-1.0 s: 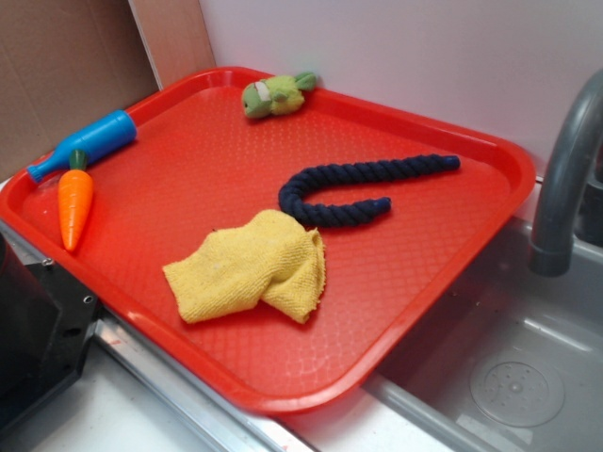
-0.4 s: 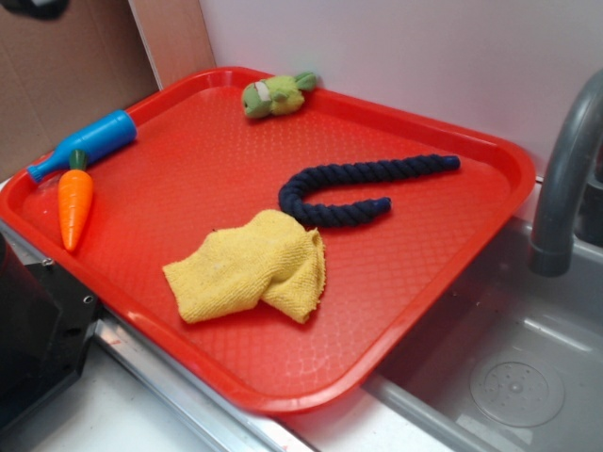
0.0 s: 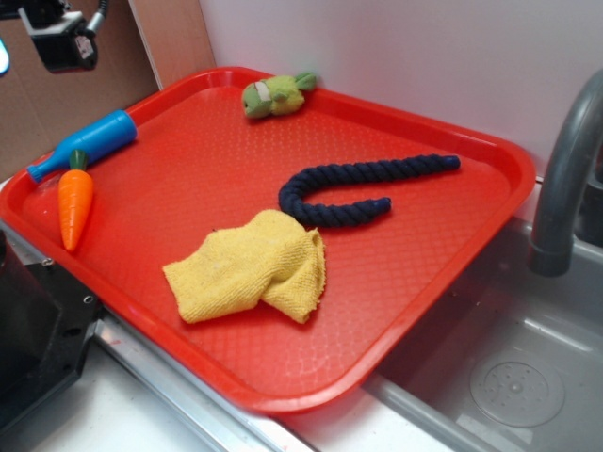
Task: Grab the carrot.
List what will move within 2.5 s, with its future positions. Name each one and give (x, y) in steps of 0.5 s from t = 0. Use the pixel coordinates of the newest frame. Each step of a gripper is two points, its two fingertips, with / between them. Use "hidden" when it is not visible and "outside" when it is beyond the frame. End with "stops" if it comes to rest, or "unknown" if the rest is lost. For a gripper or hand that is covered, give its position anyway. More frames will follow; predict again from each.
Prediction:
orange toy carrot: (75, 199) (75, 199) (75, 199) (84, 193) (87, 164) (75, 74)
robot's right gripper: (6, 71)/(77, 65) outside/(76, 67) (37, 171)/(105, 163) (75, 203)/(123, 193) (80, 171)/(128, 167) (83, 45)/(135, 46)

